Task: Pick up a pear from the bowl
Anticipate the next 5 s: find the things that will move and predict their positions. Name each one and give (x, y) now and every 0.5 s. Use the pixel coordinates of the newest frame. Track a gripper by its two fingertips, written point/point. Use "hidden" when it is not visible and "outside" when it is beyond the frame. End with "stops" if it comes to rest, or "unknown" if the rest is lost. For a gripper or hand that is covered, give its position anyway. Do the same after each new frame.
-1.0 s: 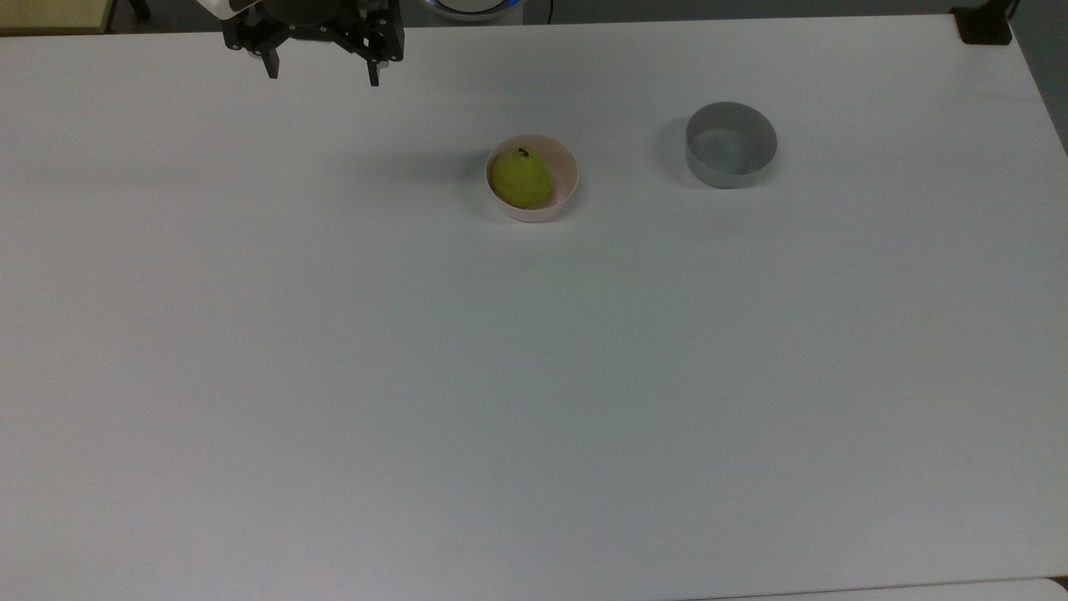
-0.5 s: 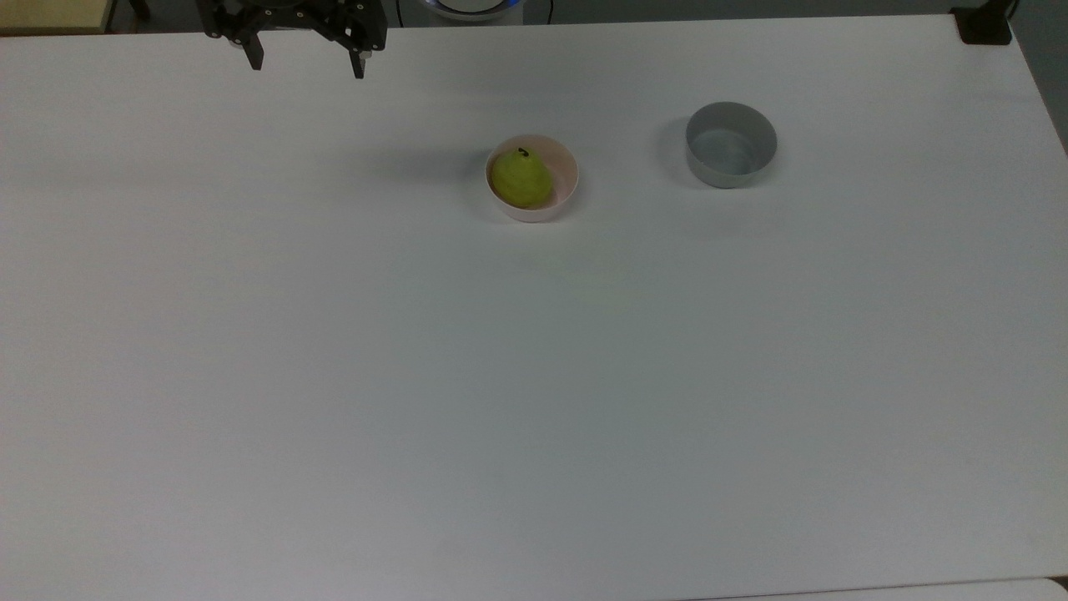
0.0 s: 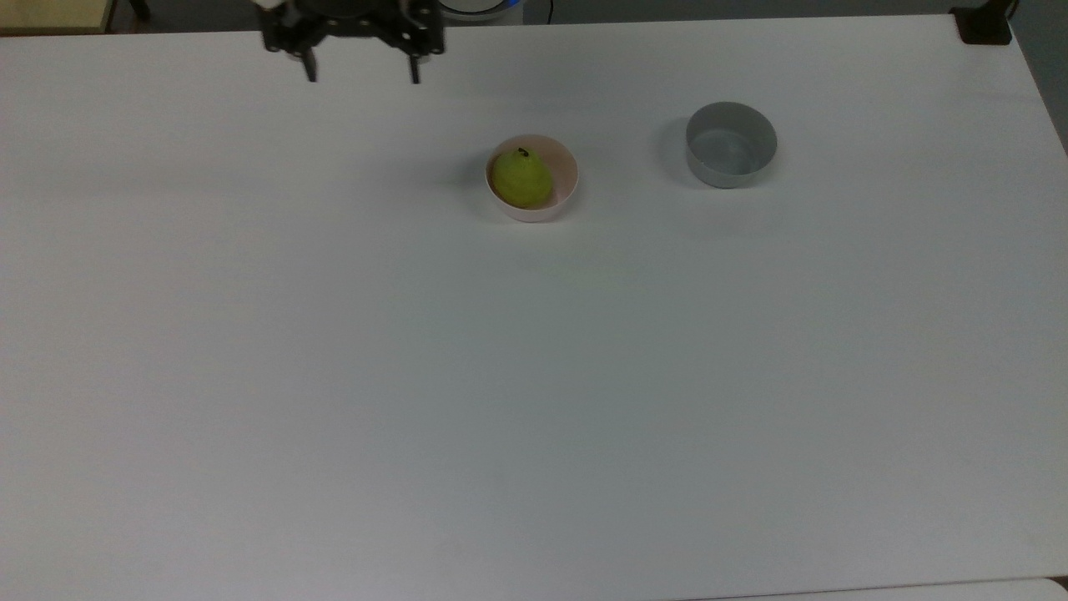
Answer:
green pear: (522, 177) (522, 177) (522, 177) (522, 177) hidden hidden (533, 171) (524, 104) (388, 130) (371, 201) (408, 261)
gripper: (319, 74)/(410, 76) (462, 73)/(546, 57) (494, 115)/(563, 90) (487, 156)/(548, 133) (500, 178)/(552, 157) (510, 182)/(552, 164) (513, 175)/(555, 157) (497, 105)/(547, 83) (357, 129)/(415, 118) (340, 203)/(394, 193) (380, 254)/(430, 247)

